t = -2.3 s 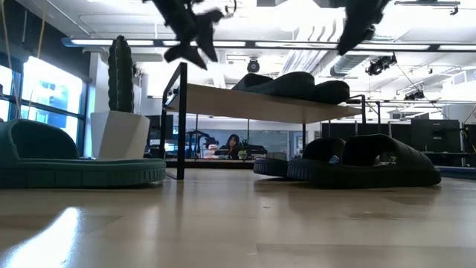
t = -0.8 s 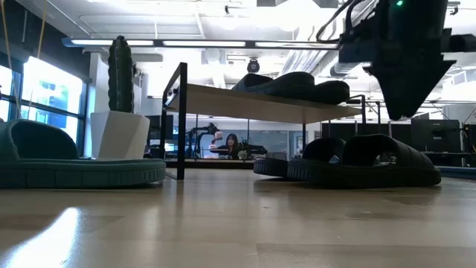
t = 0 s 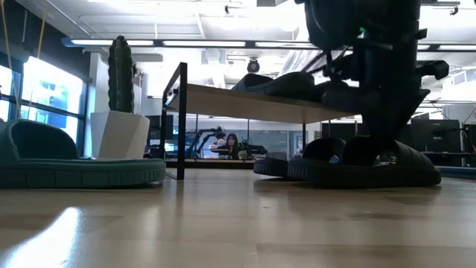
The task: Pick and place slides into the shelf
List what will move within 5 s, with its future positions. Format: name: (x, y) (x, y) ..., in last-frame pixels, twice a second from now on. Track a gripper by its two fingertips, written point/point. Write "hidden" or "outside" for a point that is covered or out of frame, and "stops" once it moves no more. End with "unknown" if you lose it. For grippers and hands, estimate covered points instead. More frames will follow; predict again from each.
black slide sandal: (364, 164) (382, 165) (398, 106) (411, 36) (439, 105) (442, 149) (440, 162) stops
robot's right gripper: (382, 147)/(392, 141) (399, 146)/(404, 142) (412, 104)/(412, 104) outside outside outside (474, 144)/(472, 139) outside/(475, 132) outside outside/(357, 5) (336, 102)/(347, 102)

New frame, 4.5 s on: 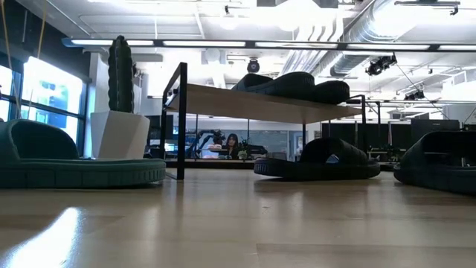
black slide sandal: (318, 162) (318, 162) (318, 162) (318, 162) (318, 162) (321, 162) (347, 133) (373, 104) (383, 69) (382, 60) (381, 106)
robot's right gripper: outside/(357, 5) (336, 102)/(347, 102) (349, 148)/(361, 147) (337, 141)/(352, 140) (334, 157)/(359, 152) (344, 156)/(368, 150) (354, 156)/(363, 154) (367, 147)/(367, 147) (364, 78)/(364, 78) (372, 43)/(372, 43) (370, 113)/(370, 113)

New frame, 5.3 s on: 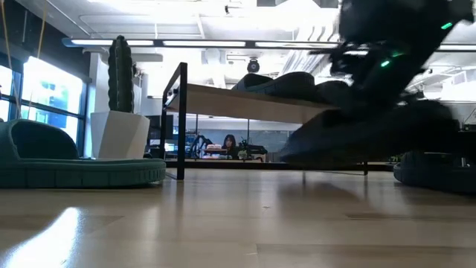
black slide sandal: (366, 136) (347, 145) (345, 154) (335, 163) stops
robot's right gripper: (342, 141)/(342, 141) (328, 146)/(328, 146) (326, 147)/(330, 145) (325, 146)/(332, 144) (351, 113)/(358, 116) (391, 99)/(392, 99) (395, 152)/(395, 152) (401, 158)/(401, 158) (364, 156)/(364, 156) (339, 155)/(339, 155) (346, 152)/(346, 152)

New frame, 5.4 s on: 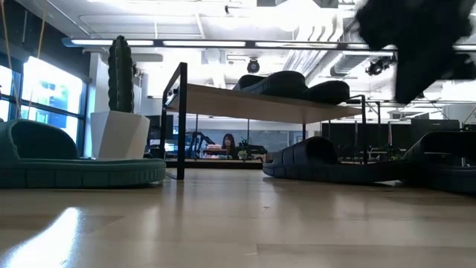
black slide sandal: (440, 163) (440, 163) (440, 163) (440, 163) (435, 164) (430, 164) (430, 164) (430, 164) (430, 164) (428, 164) (419, 161)
robot's right gripper: (399, 107)/(399, 107) outside outside outside outside outside outside outside outside outside (446, 161)/(450, 161)

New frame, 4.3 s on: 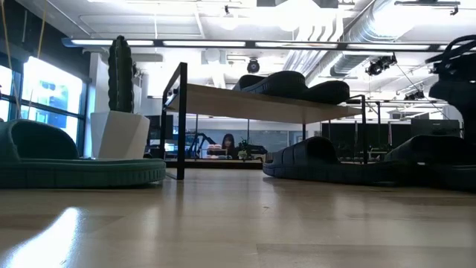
black slide sandal: (430, 164) (425, 164) (406, 153) (387, 143) (383, 151) (379, 152) (365, 152) (359, 151) (374, 162) stops
black slide sandal: (335, 163) (335, 163) (329, 163) (326, 163) (324, 163) stops
robot's right gripper: (475, 154)/outside (463, 164)/outside (415, 146)/(416, 146) (381, 138)/(382, 138) (379, 147)/(379, 147) (384, 150)/(384, 150) (372, 150)/(372, 150) (364, 149)/(364, 149) (360, 149)/(370, 152) (359, 138)/(369, 143) (399, 107)/(400, 107)

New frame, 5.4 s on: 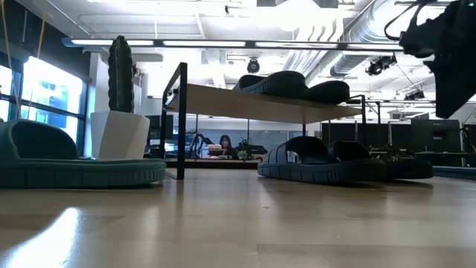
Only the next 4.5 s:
black slide sandal: (374, 162) (374, 162) (374, 162) (375, 162) (374, 162) (367, 162) (344, 161) (330, 161) stops
robot's right gripper: (443, 118)/(443, 118) (428, 152)/(428, 152) (437, 159)/(437, 159) (408, 158)/(408, 158) (439, 164)/(439, 164) (416, 185)/(416, 185) (387, 175)/(387, 175) (372, 173)/(372, 173) (376, 176)/(376, 176) (374, 137)/(374, 137)

